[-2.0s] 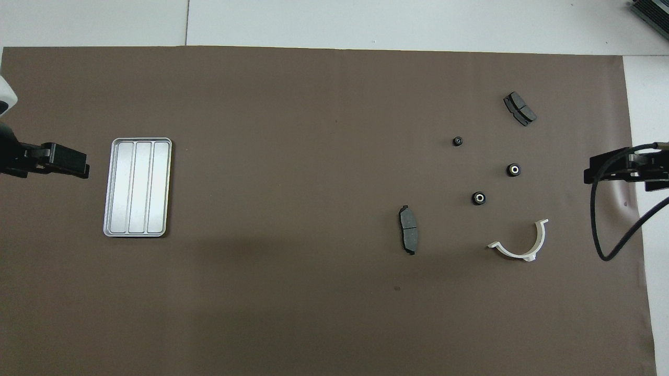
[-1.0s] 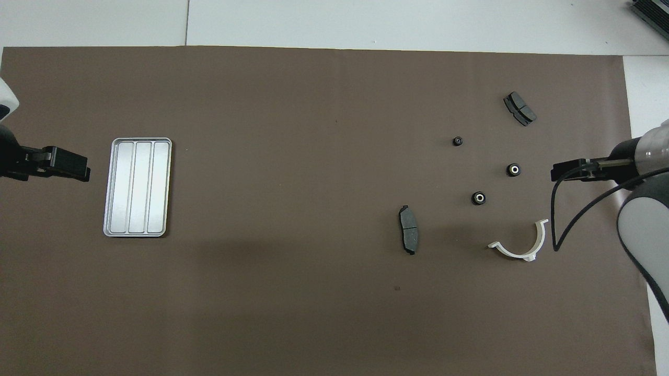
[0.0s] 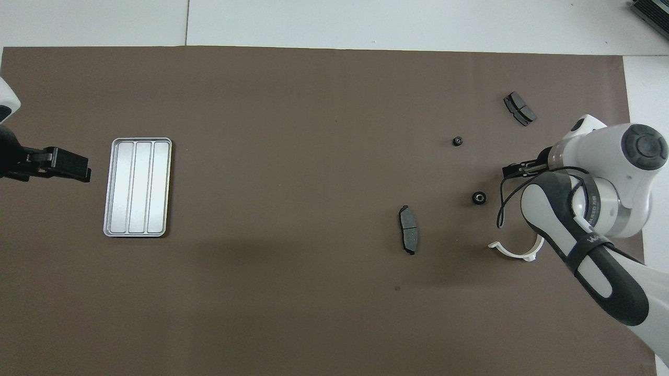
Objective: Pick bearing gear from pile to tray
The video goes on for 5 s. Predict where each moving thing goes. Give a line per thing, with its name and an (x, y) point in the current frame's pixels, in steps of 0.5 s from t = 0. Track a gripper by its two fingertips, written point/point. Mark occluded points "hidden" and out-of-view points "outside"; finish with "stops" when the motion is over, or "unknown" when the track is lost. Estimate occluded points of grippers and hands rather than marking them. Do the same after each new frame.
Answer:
black bearing gear: (513, 169) (513, 169) hidden hidden hidden hidden hidden hidden (314, 179) stops
robot's left gripper: (83, 174)/(25, 174) (83, 174)/(25, 174) (85, 175)/(26, 174) (86, 175)/(28, 174) (86, 175)/(28, 174) (85, 173)/(27, 172) (91, 182)/(34, 181) (97, 183)/(40, 181) (148, 177)/(95, 170) (225, 171)/(178, 160) (288, 168)/(248, 155)
robot's right gripper: (543, 165)/(507, 171) (529, 168)/(503, 173) (521, 168)/(507, 170) (518, 163)/(504, 164) (441, 157)/(427, 155) (361, 174)/(346, 170) (318, 189)/(305, 185) (322, 180)/(306, 175) (363, 161)/(327, 149) (479, 140)/(435, 140) (510, 161)/(475, 174)

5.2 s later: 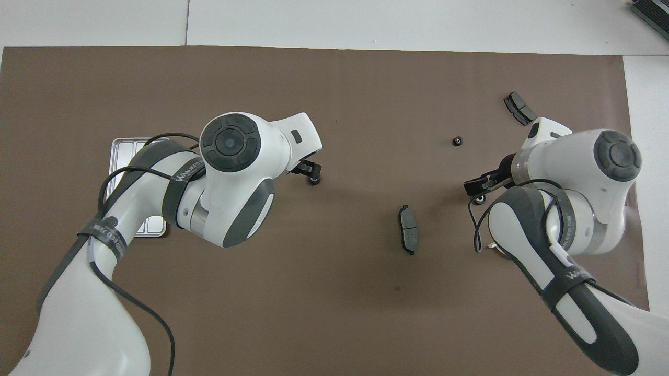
black bearing gear: (314, 179) hidden hidden hidden hidden hidden hidden hidden hidden (125, 206) (127, 206)
black bearing gear: (479, 197) (479, 197) (479, 197) (479, 197) hidden hidden hidden hidden hidden (307, 160) (307, 160)
robot's left gripper: (308, 166)/(269, 153) (339, 174)/(305, 161) (336, 180)/(303, 168) (330, 180)/(305, 171) (307, 175)/(294, 170) (214, 167)/(199, 164) (162, 179)/(148, 177) (144, 189)/(130, 187) (124, 196)/(110, 195) (124, 204)/(110, 202) (131, 200)/(108, 198)
robot's right gripper: (501, 170)/(468, 185) (498, 188)/(466, 202) (489, 194)/(470, 203) (485, 196)/(473, 202) (484, 191)/(472, 194) (451, 155)/(437, 154) (375, 145)/(361, 141) (321, 160)/(309, 155) (320, 159)/(296, 151) (397, 129)/(360, 119) (467, 125)/(431, 133)

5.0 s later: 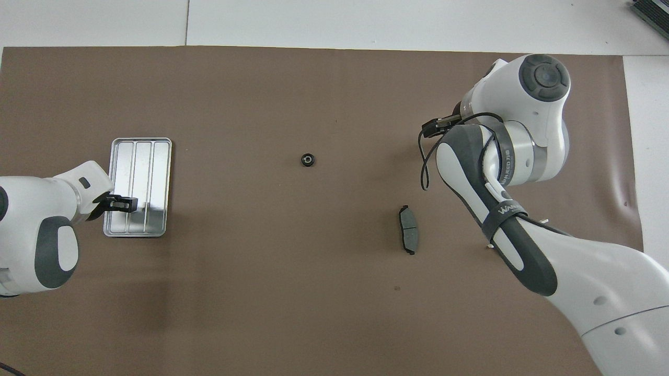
robot's left gripper: (131, 200)/(109, 198) (157, 173)/(118, 165) (235, 152)/(197, 138) (301, 153)/(267, 140) (328, 166)/(296, 152) (325, 166)/(296, 154) (321, 162)/(300, 151) (315, 160)/(303, 154) (299, 144)/(287, 139) (226, 139)/(212, 135) (154, 141)/(140, 139)
robot's right gripper: (467, 125)/(431, 133) (465, 137)/(435, 154) (467, 139)/(447, 152) (464, 137)/(451, 147) (460, 140)/(453, 145) (462, 136)/(454, 140) (460, 126)/(450, 126) (452, 122)/(443, 121) (447, 118)/(438, 116) (365, 134)/(356, 130) (324, 157)/(315, 154)

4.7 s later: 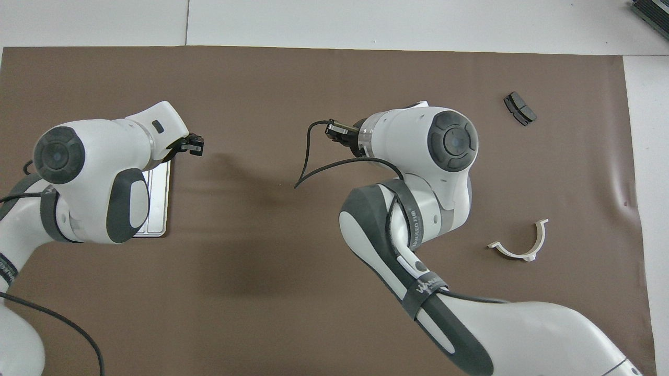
robot's left gripper: (196, 138)/(182, 135) (150, 144)/(136, 143) (136, 155)/(122, 155) (142, 159)/(121, 158) (167, 138)/(128, 134) (236, 128)/(198, 118) (302, 148)/(267, 134) (319, 164)/(286, 148) (319, 168)/(287, 152) (321, 173)/(290, 157) (321, 174)/(295, 161)
robot's right gripper: (345, 141)/(336, 137) (318, 160)/(309, 157) (317, 165)/(297, 159) (385, 129)/(349, 116) (472, 119)/(431, 107) (517, 142)/(473, 130) (604, 160)/(555, 152) (654, 177)/(595, 170) (664, 186)/(606, 176) stops

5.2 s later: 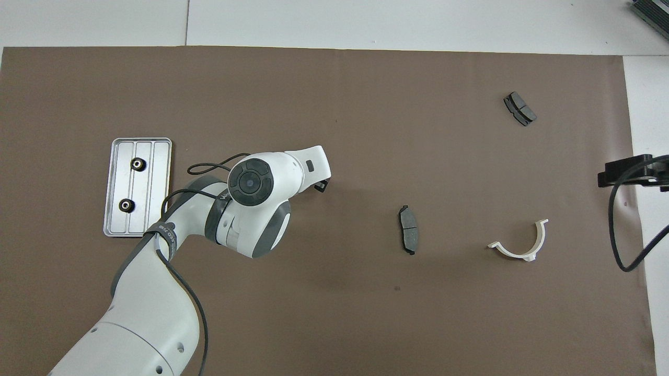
robot's left gripper: (320, 174)/(296, 161) (314, 169)/(306, 165) (289, 149)/(281, 145) (210, 147)/(201, 145) (160, 167)/(150, 165) (158, 189)/(149, 188) (156, 195)/(146, 194) (160, 189)/(123, 183) (135, 166)/(92, 159) (96, 156)/(46, 145) (90, 182)/(37, 175)

